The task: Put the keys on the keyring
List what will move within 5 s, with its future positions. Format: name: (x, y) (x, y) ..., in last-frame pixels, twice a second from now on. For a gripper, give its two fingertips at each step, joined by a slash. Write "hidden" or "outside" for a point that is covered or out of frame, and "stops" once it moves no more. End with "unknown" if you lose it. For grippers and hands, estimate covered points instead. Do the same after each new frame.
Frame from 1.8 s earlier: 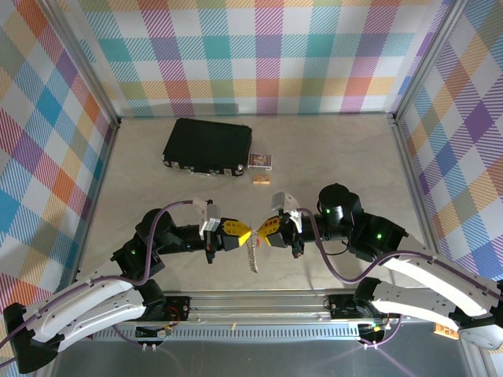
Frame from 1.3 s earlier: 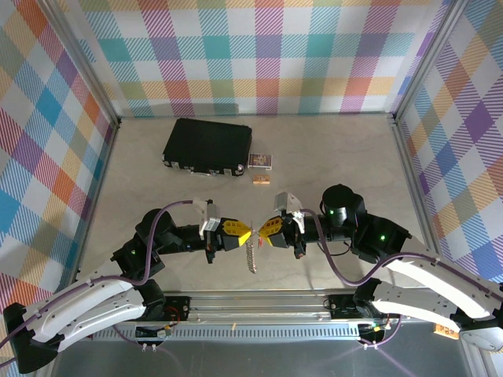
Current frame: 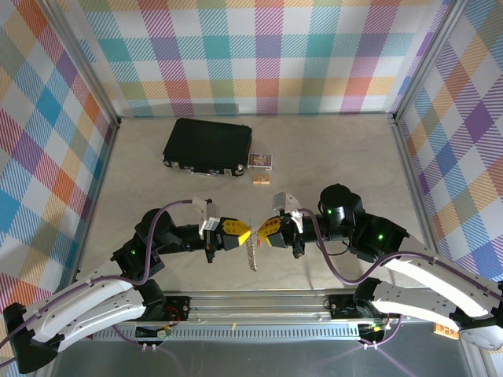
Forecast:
key with red tag: (259, 239) (257, 238) (260, 238) (260, 237) (259, 237) (259, 237) (259, 237) (259, 237) (259, 237) (262, 239) (273, 245)
robot's left gripper: (250, 231)/(250, 231) (250, 230)/(250, 231) (250, 230)/(250, 231) (250, 230)/(250, 231) (250, 230)/(250, 231) (250, 230)/(250, 231) (250, 230)/(250, 231) (250, 230)/(250, 231) (250, 230)/(250, 231) (249, 225)/(249, 226) (245, 219)/(245, 220)
robot's right gripper: (259, 234)/(259, 234) (257, 234)/(257, 233) (259, 233)/(259, 232) (260, 232)/(260, 231) (259, 232)/(260, 232) (259, 232)/(260, 232) (259, 233)/(259, 232) (259, 232)/(259, 232) (258, 232)/(258, 231) (259, 231)/(259, 231) (272, 230)/(272, 230)

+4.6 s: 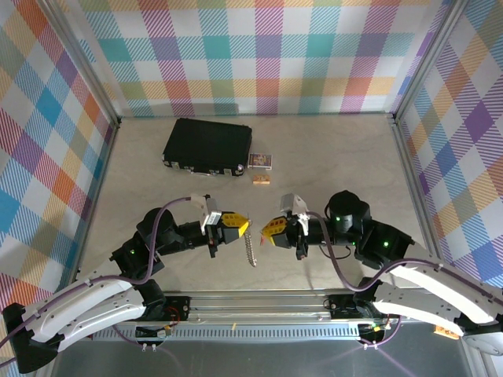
large metal keyring: (249, 240) (247, 240) (242, 238) (245, 235) (246, 234) (245, 234) (245, 234) (244, 235) (243, 236) (242, 237) (239, 239)
key with red tag: (263, 239) (276, 246) (285, 253) (286, 254) stops
robot's left gripper: (248, 222)/(248, 222) (244, 221)/(244, 221) (239, 222)/(239, 223) (243, 223)/(243, 223) (243, 217)/(243, 218) (242, 219)/(242, 219) (242, 219)/(242, 219) (241, 218)/(241, 218) (241, 219)/(241, 220) (237, 224)/(237, 224) (234, 223)/(235, 224)
robot's right gripper: (264, 232)/(264, 232) (275, 235)/(275, 235) (288, 247)/(288, 247) (285, 247)/(286, 247) (281, 237)/(289, 235) (283, 247)/(291, 245) (283, 248)/(289, 246) (284, 248)/(287, 247) (286, 247)/(287, 247) (295, 252)/(295, 252) (287, 247)/(293, 244)

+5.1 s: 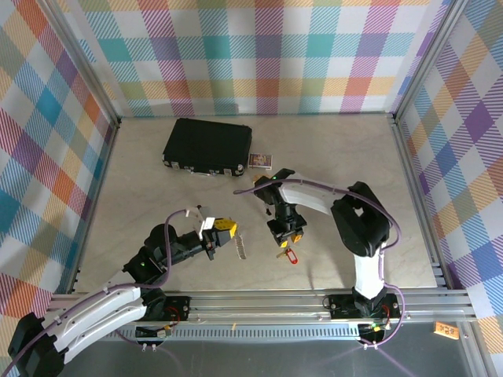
robot's right gripper: (285, 245)/(293, 242) (283, 249)/(292, 247) (284, 246)/(291, 245) (288, 248)/(291, 247) (292, 248)/(292, 248) (292, 252)/(292, 252) (289, 253)/(294, 250) (287, 251)/(296, 248) (286, 251)/(293, 249) stops

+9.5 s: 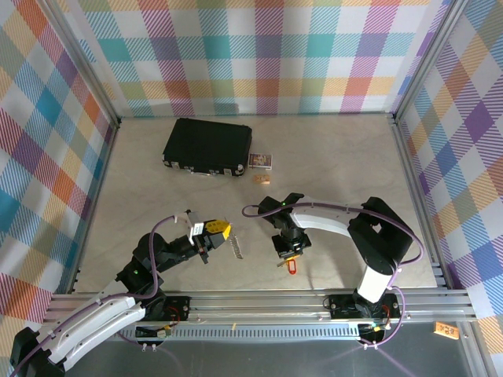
key with red tag: (288, 265) (284, 256) (279, 247) (271, 245) (264, 242) (257, 240) (252, 238) (247, 237) stops
robot's right gripper: (290, 257)/(292, 257) (286, 252)/(286, 252) (277, 244)/(277, 244) (276, 241)/(276, 241) (262, 234)/(262, 234) (255, 235)/(255, 234) (249, 233)/(249, 232) stops

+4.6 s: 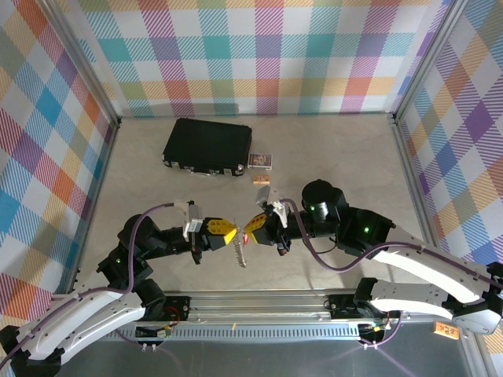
robot's right gripper: (246, 231)/(246, 231) (245, 232)/(246, 231) (244, 234)/(244, 233) (245, 234)/(245, 234) (245, 234)/(245, 233) (244, 232)/(244, 232) (246, 237)/(248, 229) (258, 223)/(261, 214) (252, 227)/(253, 221) (247, 230)/(248, 225) (245, 228)/(245, 226)

